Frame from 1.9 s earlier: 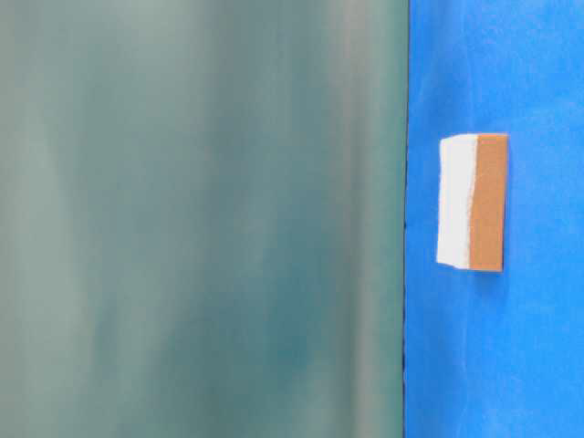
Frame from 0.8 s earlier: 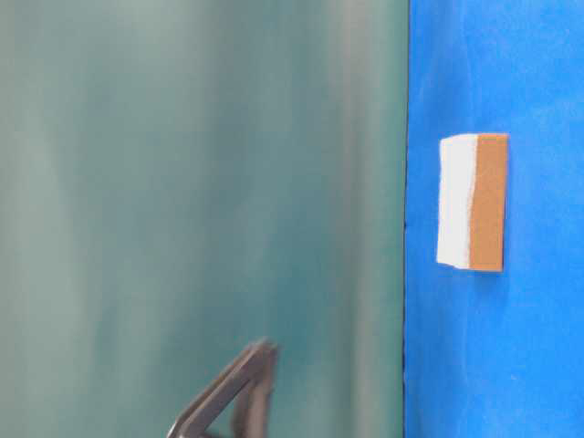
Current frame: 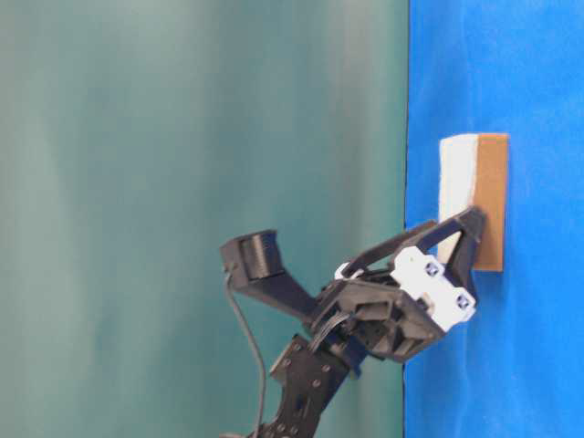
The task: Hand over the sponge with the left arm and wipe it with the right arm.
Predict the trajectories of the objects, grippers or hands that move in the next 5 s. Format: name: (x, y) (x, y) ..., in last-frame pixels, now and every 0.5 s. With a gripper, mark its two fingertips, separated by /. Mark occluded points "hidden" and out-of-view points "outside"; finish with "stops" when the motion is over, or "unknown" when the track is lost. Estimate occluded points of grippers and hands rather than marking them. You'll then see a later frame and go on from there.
orange and white sponge: (473, 202) (473, 201) (415, 220) (347, 242) (327, 250) (323, 252) (325, 252) (329, 255) (333, 257) (337, 258) (336, 247)
left gripper: (482, 211)/(436, 222) (492, 207)/(456, 213) (429, 227)/(402, 231) (355, 250)/(338, 253) (333, 261)/(321, 261) (330, 264)/(320, 263) (331, 265)/(320, 264) (332, 266)/(322, 264) (334, 267)/(323, 265) (326, 279)/(317, 279) (269, 348)/(270, 369)
right gripper: outside outside outside outside outside outside (217, 190)/(225, 180) (257, 212)/(261, 203) (298, 234)/(296, 225) (332, 251)/(326, 242) (331, 242)/(324, 234)

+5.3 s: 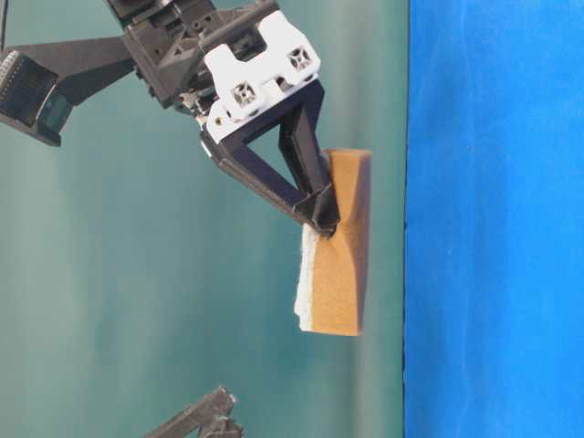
orange and white sponge: (335, 241) (437, 213) (501, 206) (520, 195) (479, 187) (531, 195) (570, 199) (530, 188) (462, 175) (532, 206) (567, 209)
left gripper: (232, 393)/(240, 427) (234, 394)/(243, 428) (234, 394)/(244, 427) (235, 393)/(245, 427) (236, 393)/(246, 427) (236, 393)/(246, 427) (236, 393)/(246, 427) (240, 392)/(251, 426) (245, 391)/(257, 425) stops
right gripper: (330, 235)/(323, 228) (428, 204)/(410, 195) (492, 200)/(472, 194) (512, 193)/(495, 188) (477, 185)/(462, 180) (540, 188)/(517, 182) (581, 190)/(555, 183) (533, 183)/(513, 178) (457, 174)/(445, 169) (533, 182)/(526, 178) (564, 184)/(556, 181)

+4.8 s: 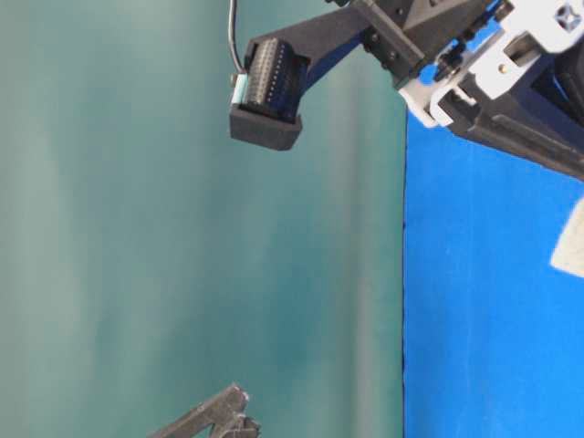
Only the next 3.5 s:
orange and white sponge: (582, 224) (542, 188) (519, 187) (523, 187) (529, 184) stops
left gripper: (245, 391)/(257, 425) (245, 391)/(257, 425) (245, 391)/(257, 425) (245, 391)/(257, 425) (245, 391)/(257, 425) (241, 393)/(253, 426) (222, 406)/(231, 432) (203, 418)/(209, 436)
right gripper: (582, 183)/(582, 180) (533, 186)/(514, 183) (515, 184)/(496, 181) (525, 185)/(496, 180) (536, 184)/(477, 179) (432, 169)/(397, 170) (350, 125)/(326, 133) (268, 80)/(255, 97)

